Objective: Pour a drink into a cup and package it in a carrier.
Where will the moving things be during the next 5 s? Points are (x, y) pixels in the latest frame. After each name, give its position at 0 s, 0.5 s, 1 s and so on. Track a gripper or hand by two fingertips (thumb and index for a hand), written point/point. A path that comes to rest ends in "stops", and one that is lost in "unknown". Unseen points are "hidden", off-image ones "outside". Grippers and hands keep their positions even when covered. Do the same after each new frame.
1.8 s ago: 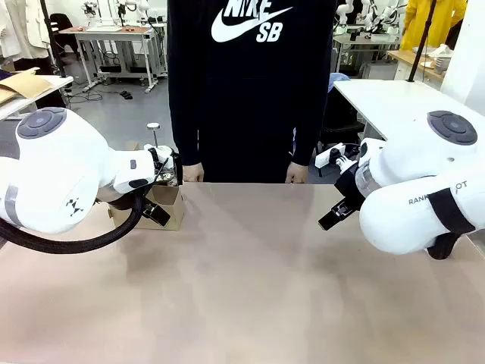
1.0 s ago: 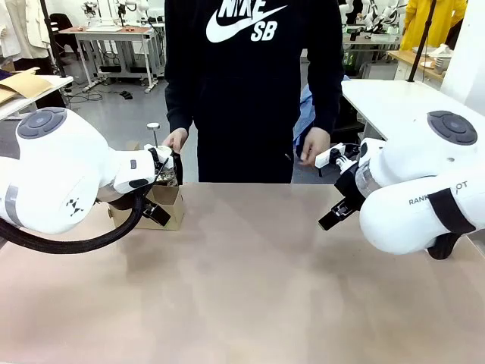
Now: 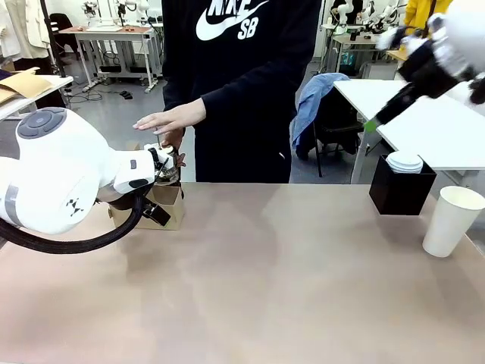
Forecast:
glass French press: (162, 167) (162, 167) (162, 167) (162, 167) (162, 167) (162, 167) (162, 167) (156, 147) (150, 127) (149, 115) (150, 105)
right gripper: (366, 128)/(377, 116) (439, 141)/(442, 127) (459, 162)/(459, 146) (477, 166)/(473, 149) outside outside outside outside (477, 228)/(483, 207) (467, 229)/(474, 209) (454, 229)/(462, 211)
hand on the right: (155, 132)/(133, 127) (154, 136)/(136, 135) (156, 128)/(139, 142) (156, 128)/(141, 146) (156, 129)/(141, 147) (156, 131)/(141, 147) (157, 134)/(142, 146) (149, 108)/(133, 122) (140, 82)/(124, 97) (139, 68)/(124, 81) (139, 57)/(125, 68)

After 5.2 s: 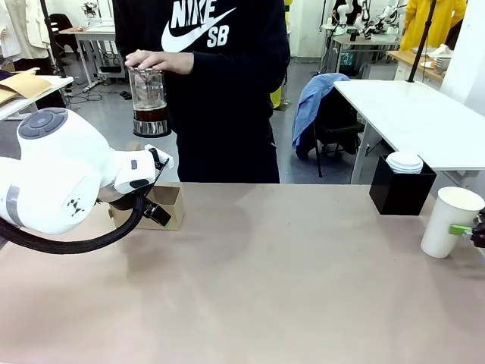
glass French press: (150, 101) (169, 99) (205, 96) (219, 97) (234, 97) (244, 104) (256, 113) (262, 122) stops
white paper cup: (450, 221) (446, 222) (446, 222) (401, 183) (356, 144) (314, 149) (295, 168) stops
right gripper: (449, 229)/(457, 212) (439, 231)/(447, 215) (436, 228)/(445, 215) (387, 186)/(396, 175) (338, 143)/(348, 135) (295, 149)/(308, 143) (279, 169)/(291, 161) stops
hand on the left: outside outside (192, 68)/(192, 82) (207, 70)/(205, 83) (221, 71)/(219, 83) (232, 76)/(229, 89) (246, 86)/(243, 99) (254, 93)/(252, 106) (261, 93)/(259, 106) (271, 92)/(266, 104) (278, 90)/(273, 103)
hand on the right: (139, 52)/(125, 62) (161, 50)/(148, 60) (203, 49)/(192, 55) (215, 50)/(212, 57) (227, 50)/(232, 58) (238, 57)/(247, 66) (250, 67)/(264, 76) (258, 77)/(275, 87) (265, 83)/(283, 97) (272, 86)/(293, 104) (280, 90)/(298, 109)

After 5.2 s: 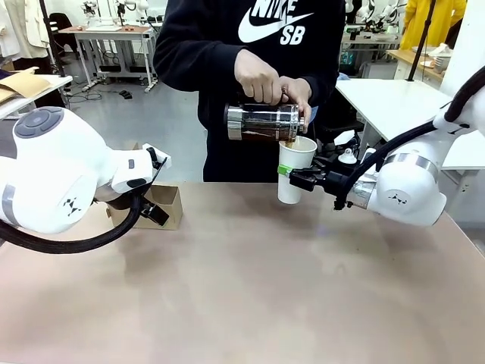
glass French press: (265, 123) (269, 120) (268, 124) (266, 127) (201, 144) (143, 162) (137, 168) stops
hand on the left: (281, 89)/(276, 103) (292, 90)/(284, 103) (274, 91)/(268, 107) (256, 93)/(252, 110) (201, 114)/(202, 127) (152, 135)/(157, 143) (140, 139)/(148, 148) (169, 172)/(166, 177) (199, 181)/(193, 186) (232, 172)/(231, 185) (268, 162)/(272, 184)
hand on the right: (283, 91)/(301, 111) (288, 95)/(306, 118) (272, 88)/(286, 102) (257, 80)/(267, 86) (198, 100)/(194, 108) (147, 120)/(131, 128) (176, 116)/(168, 130) outside (380, 144)/(394, 154) (370, 114)/(388, 132) (358, 77)/(381, 105)

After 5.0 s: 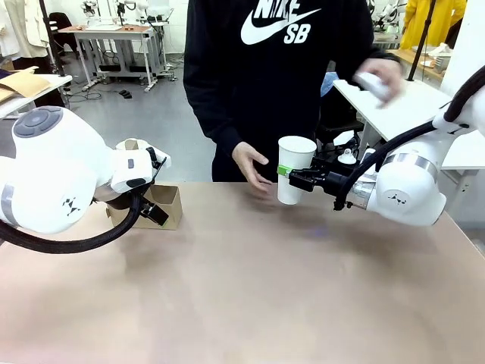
glass French press: (136, 168) (136, 168) (136, 168) (136, 168) (136, 168) (136, 168) (136, 168) (149, 163) (207, 148) hidden hidden
white paper cup: (295, 169) (295, 169) (294, 171) (294, 172) (294, 171) (294, 171) (294, 171) (295, 171) (292, 145) (295, 125) (299, 108)
white plastic lid: (372, 84) (297, 142) (298, 147) (298, 148) (298, 146) (298, 146) (298, 146) (298, 146) (295, 116) (298, 91) (303, 67)
right gripper: (278, 169)/(292, 162) (278, 169)/(292, 162) (278, 171)/(292, 163) (278, 171)/(292, 164) (278, 171)/(292, 163) (278, 171)/(292, 163) (278, 171)/(292, 163) (278, 171)/(292, 163) (274, 145)/(288, 138) (275, 124)/(288, 118) (277, 106)/(291, 101)
hand on the left: (268, 162)/(272, 184) (280, 158)/(281, 190) (282, 158)/(281, 190) (282, 158)/(281, 191) (206, 178)/(201, 184) (163, 180)/(157, 182) (137, 140)/(145, 147) (141, 136)/(151, 142) (194, 122)/(197, 138) outside outside
hand on the right: (358, 77)/(381, 105) (286, 130)/(286, 146) (279, 140)/(281, 155) (273, 130)/(286, 146) (297, 149)/(308, 158) (277, 162)/(282, 170) (272, 180)/(278, 185) (275, 172)/(280, 178) outside outside outside

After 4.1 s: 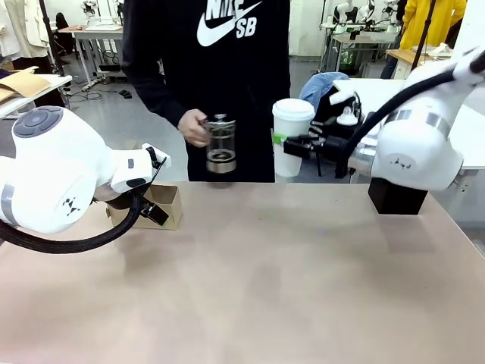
white paper cup: (291, 139) (296, 122) (300, 104) (305, 87) stops
white plastic lid: (294, 109) (299, 86) (304, 63) (308, 39) stops
left gripper: (167, 223)/(149, 212) (167, 223)/(149, 212) (167, 223)/(149, 212) (167, 223)/(149, 212) (166, 217)/(147, 206) (159, 189)/(133, 179) (145, 144)/(105, 139) (143, 137)/(104, 136) (146, 154)/(114, 153) (144, 160)/(127, 159) (141, 160)/(135, 160)
right gripper: (273, 138)/(286, 132) (275, 120)/(289, 115) (278, 103)/(291, 98) (280, 85)/(294, 80) stops
hand on the left: (207, 119)/(208, 137) outside outside outside outside outside outside outside outside (318, 139)/(322, 143) (325, 136)/(330, 140)

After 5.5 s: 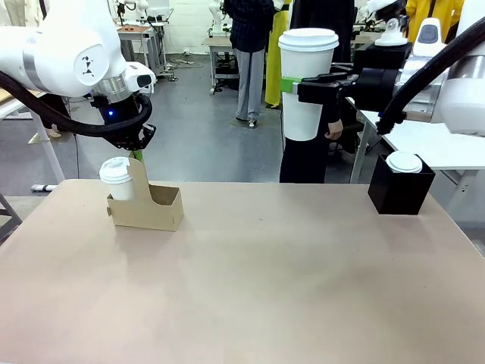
white paper cup: (305, 87) (305, 87) (305, 87) (305, 87) (305, 87) (305, 87) (305, 87) (303, 102) (297, 135) (292, 146) (284, 160)
white plastic lid: (308, 39) (308, 39) (308, 39) (308, 39) (308, 39) (308, 39) (308, 39) (308, 55) (299, 93) (294, 105) (286, 120)
cardboard cup carrier: (145, 201) (154, 192) (197, 226) (225, 253) stops
white lidded cup: (122, 187) (130, 176) (173, 210) (202, 237) (203, 241) stops
left gripper: (139, 161)/(136, 160) (146, 149)/(142, 148) (192, 181)/(188, 181) (226, 210)/(221, 209) (229, 213)/(224, 213) (234, 209)/(223, 209) (243, 200)/(221, 200) (236, 171)/(189, 168) (165, 180)/(140, 161) (156, 182)/(134, 164) (140, 187)/(121, 168)
right gripper: (280, 85)/(294, 80) (280, 85)/(294, 80) (280, 85)/(294, 80) (280, 85)/(294, 80) (280, 85)/(294, 80) (280, 85)/(294, 80) (280, 85)/(294, 80) (284, 99)/(293, 93) (283, 134)/(289, 125) (279, 146)/(285, 136) (274, 161)/(278, 150)
hand on the left: (325, 136)/(331, 140) (323, 134)/(329, 138) (325, 135)/(331, 139) (329, 136)/(334, 140) (331, 136)/(336, 140) (331, 136)/(336, 140) outside (279, 137)/(277, 142) (237, 142)/(234, 147) (231, 150)/(227, 154) (226, 158)/(222, 161)

